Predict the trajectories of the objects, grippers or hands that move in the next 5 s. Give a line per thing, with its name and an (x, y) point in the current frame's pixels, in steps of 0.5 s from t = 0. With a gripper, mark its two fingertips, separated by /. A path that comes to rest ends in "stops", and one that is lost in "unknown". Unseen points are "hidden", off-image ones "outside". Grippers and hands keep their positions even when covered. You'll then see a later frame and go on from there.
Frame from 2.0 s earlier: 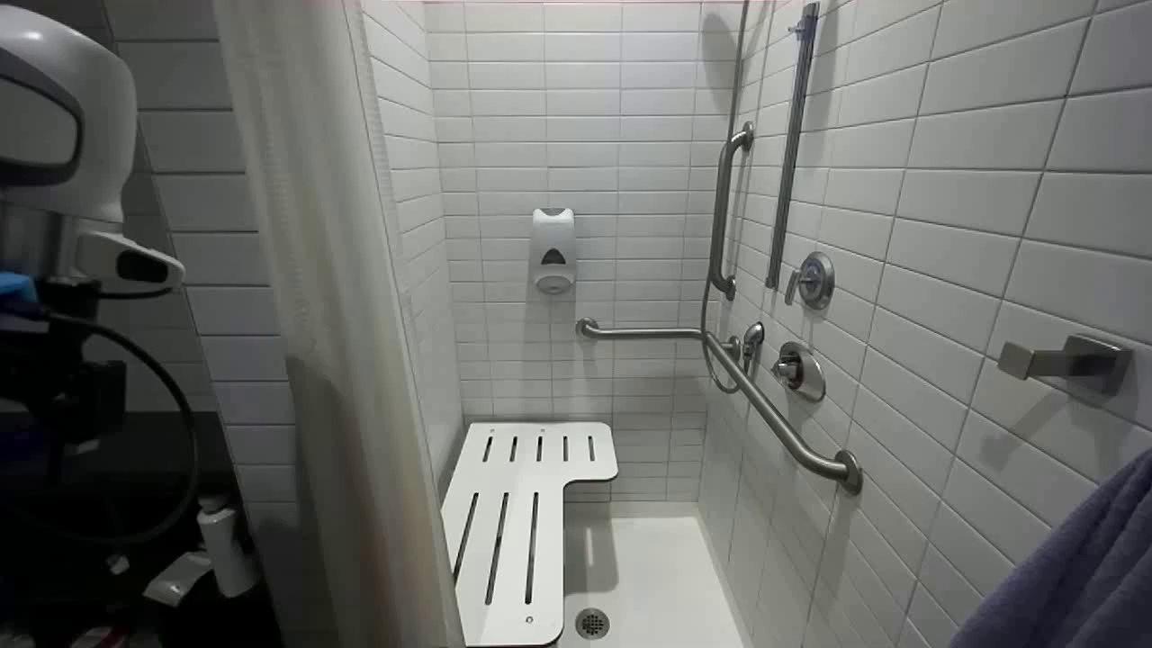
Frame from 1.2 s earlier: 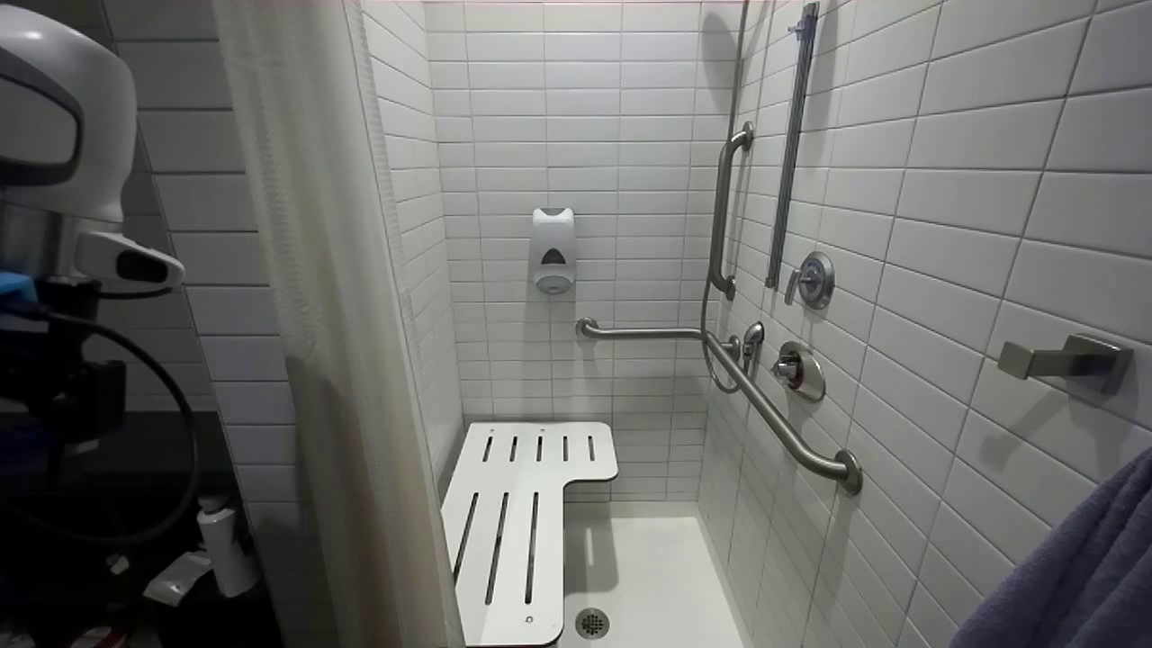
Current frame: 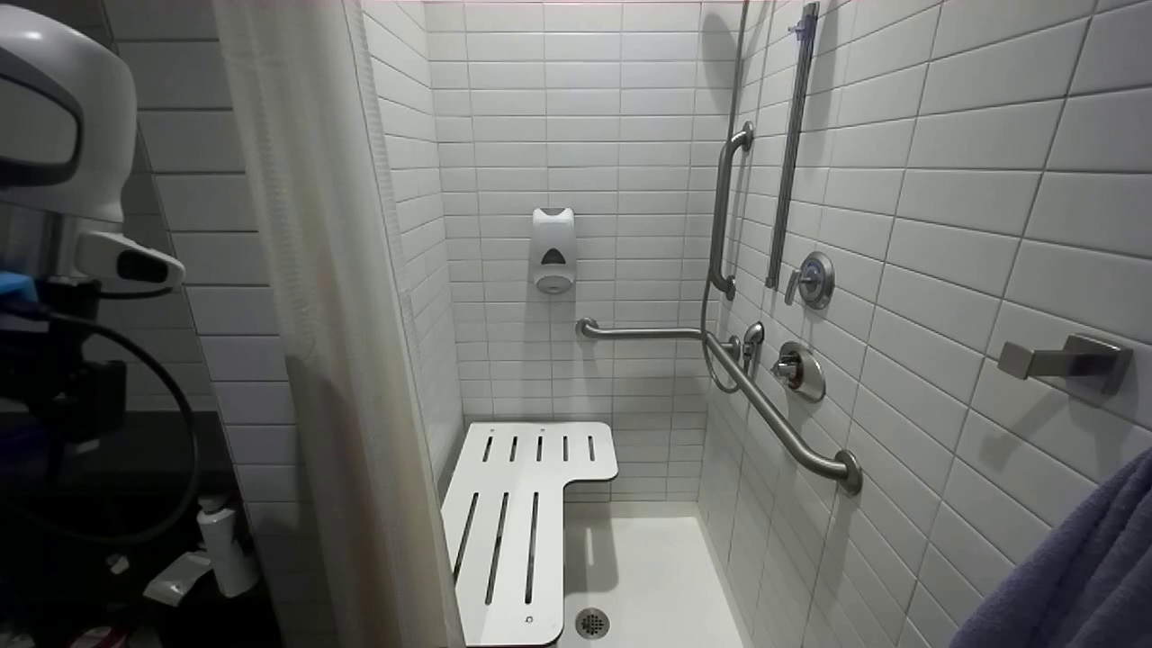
gripper: (62, 482)/outside (129, 469)/(33, 452) (237, 412)/(147, 417) (289, 345)/(212, 375) (297, 296)/(238, 339) (301, 323)/(230, 350) (334, 321)/(252, 345) (350, 258)/(270, 292) (364, 208)/(292, 253) (360, 243)/(280, 275) (371, 249)/(289, 276)

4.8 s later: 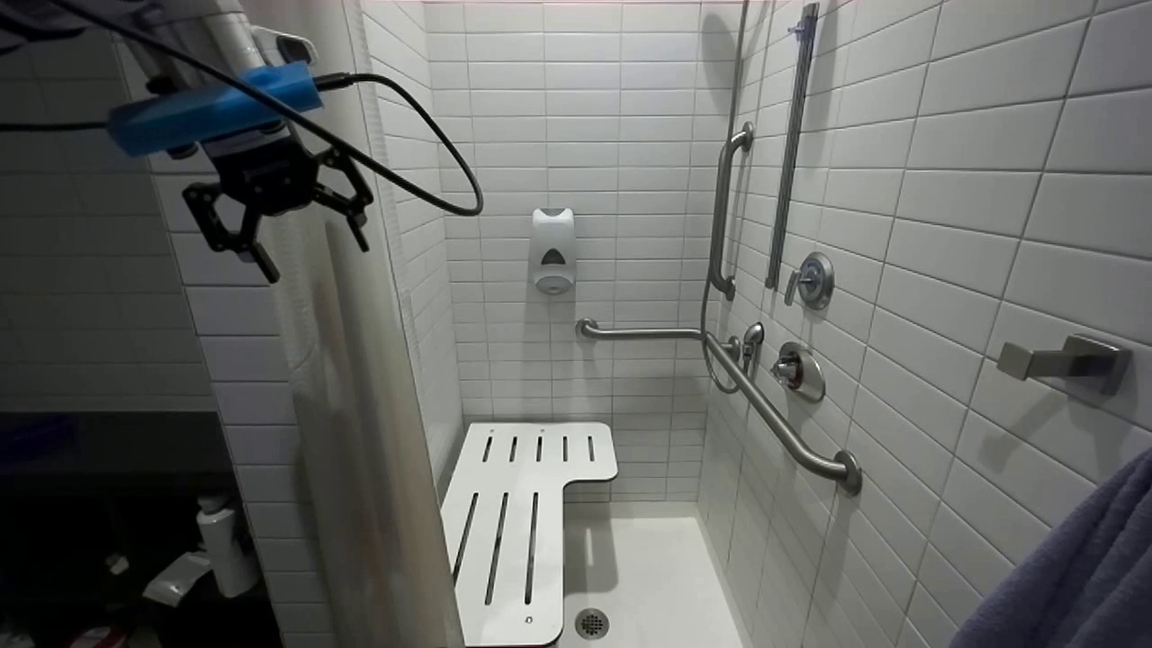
gripper: (365, 251)/(283, 279) (377, 245)/(296, 270) (393, 200)/(325, 238) (400, 193)/(335, 232) (415, 216)/(350, 249) (416, 217)/(351, 248) (411, 214)/(346, 242) (414, 205)/(348, 232) (414, 185)/(357, 217) (386, 158)/(344, 200) (378, 190)/(347, 219)

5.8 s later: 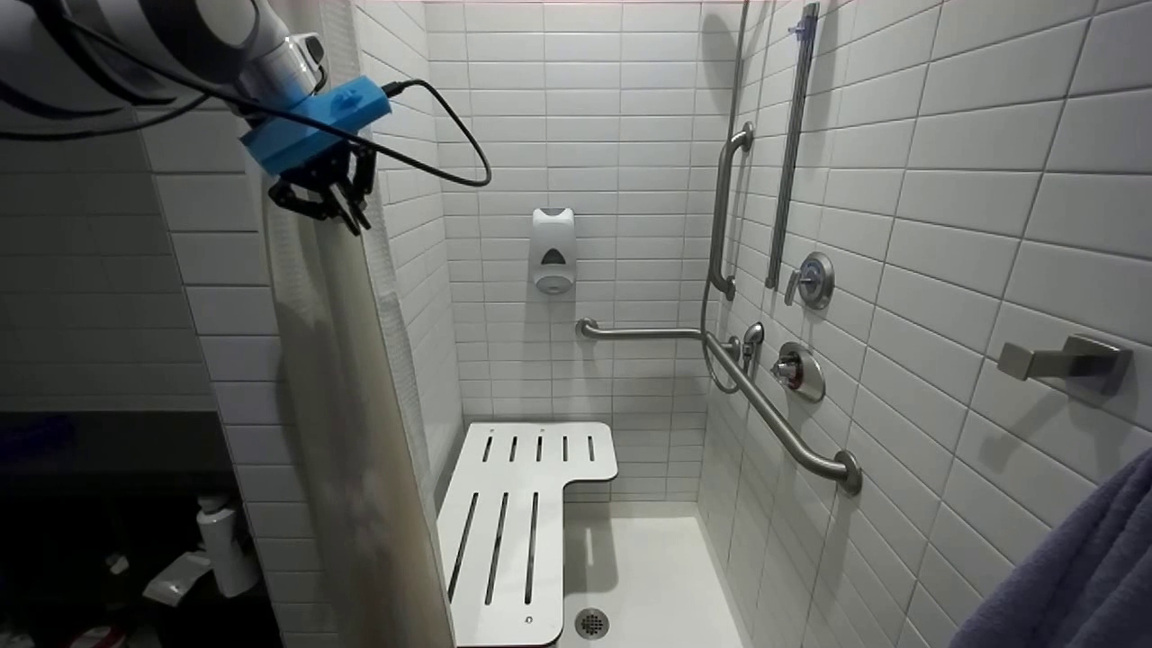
gripper: (366, 227)/(359, 231) (366, 243)/(366, 243) (383, 250)/(371, 256) (393, 244)/(361, 259) (408, 215)/(346, 243) (419, 210)/(359, 239) (426, 209)/(367, 237) (422, 210)/(373, 234) (391, 220)/(377, 228) (387, 223)/(367, 234) (393, 224)/(350, 247)

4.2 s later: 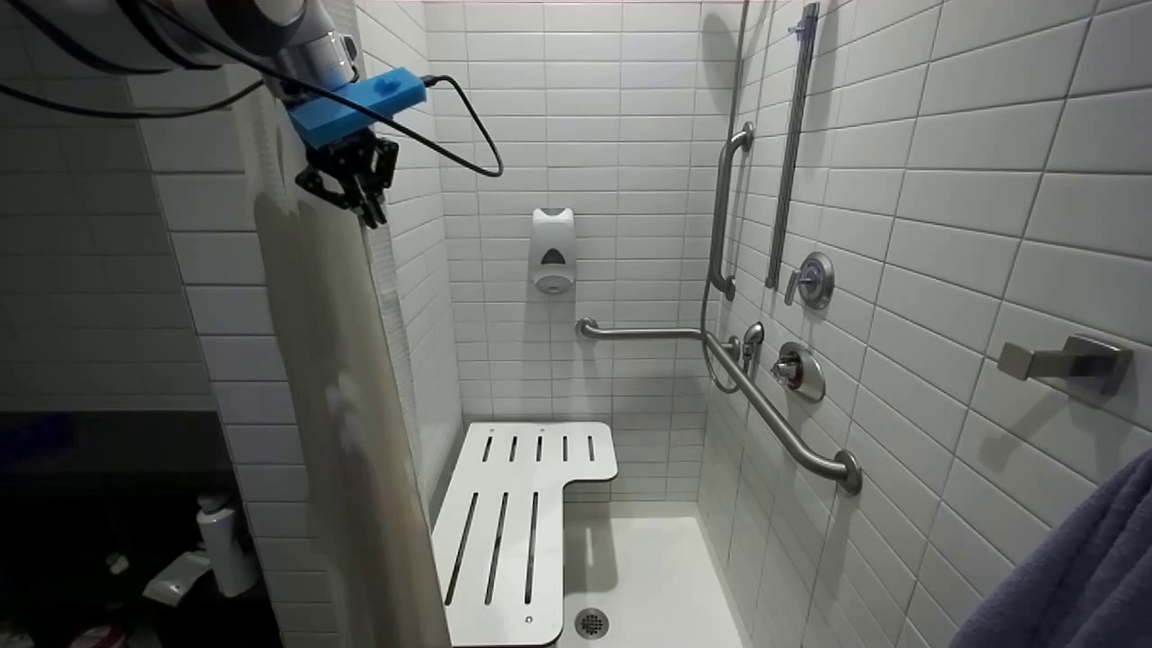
gripper: (382, 222)/(375, 226) (390, 222)/(365, 237) (386, 227)/(331, 255) (383, 233)/(323, 263) (383, 234)/(323, 263) (380, 238)/(328, 264) (369, 252)/(352, 260) (361, 256)/(361, 256) (351, 266)/(336, 273) (345, 273)/(291, 293) (341, 243)/(269, 272)

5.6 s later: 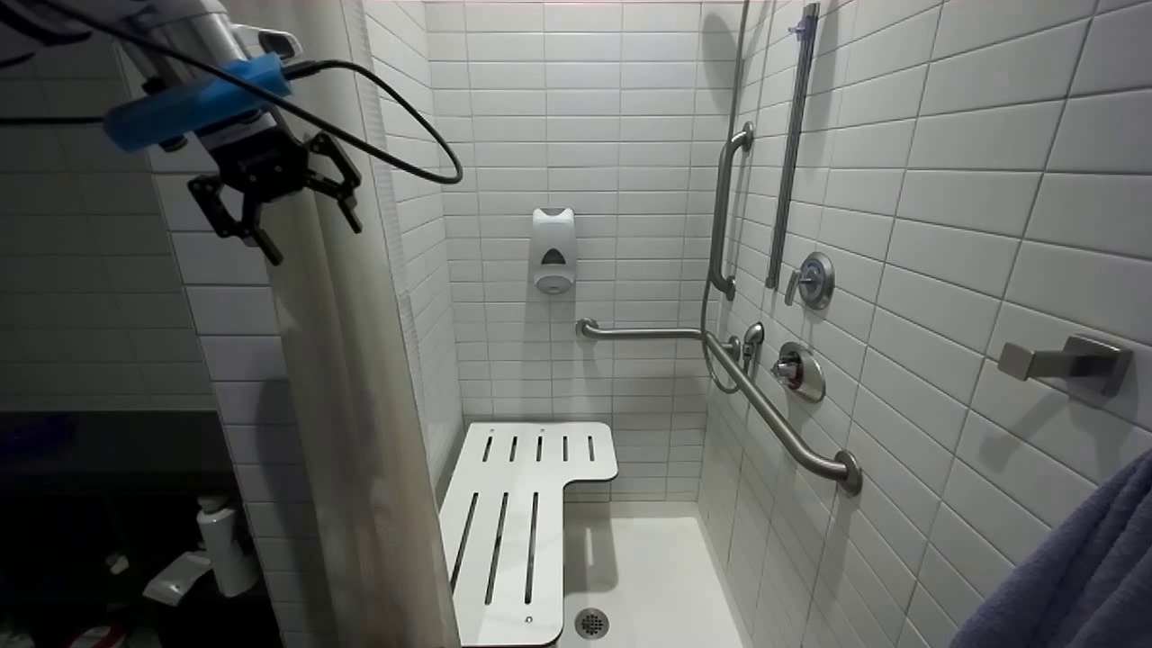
gripper: (357, 232)/(285, 262) (389, 242)/(317, 269) (400, 241)/(329, 267) (407, 216)/(337, 242) (416, 205)/(347, 230) (421, 204)/(355, 227) (419, 198)/(354, 220) (425, 182)/(365, 209) (418, 166)/(374, 202) (402, 195)/(382, 213) (384, 207)/(384, 208)

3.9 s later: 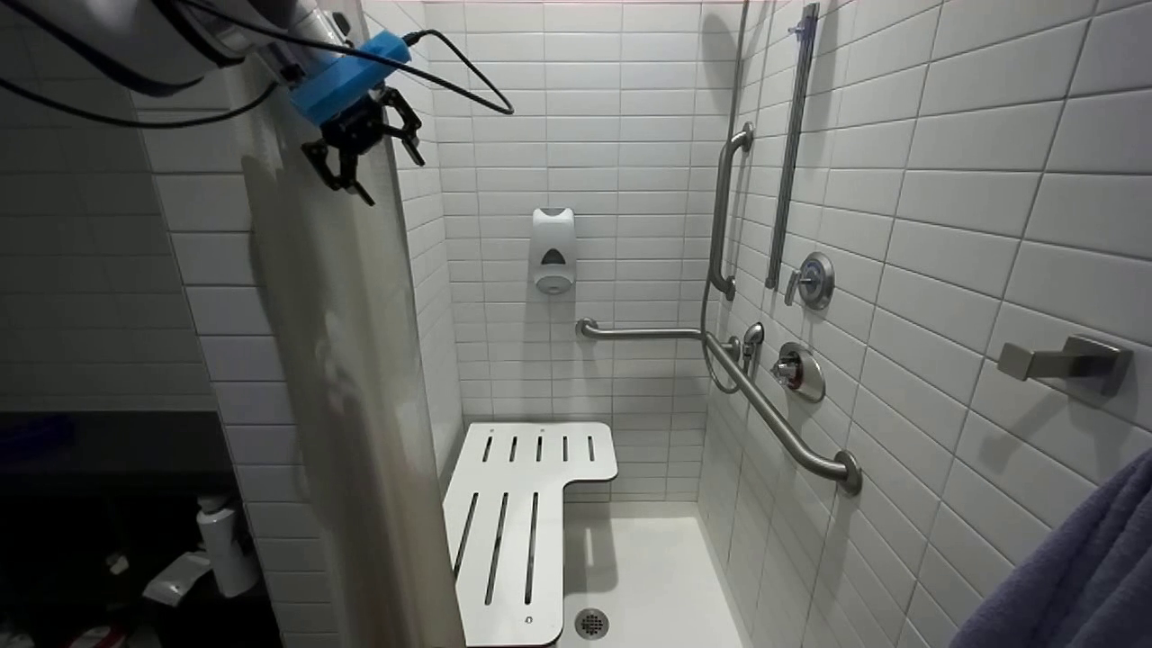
white shower curtain: (342, 315) (340, 316) (338, 318) (338, 318) (344, 317) (349, 316) (355, 313) (363, 311) (371, 311) stops
gripper: (420, 165)/(375, 201) (404, 192)/(380, 213) (385, 207)/(384, 208) (388, 211)/(387, 212) (407, 217)/(406, 217) (417, 217)/(416, 218) (426, 217)/(425, 218) (451, 219)/(450, 220) (460, 218)/(459, 218) stops

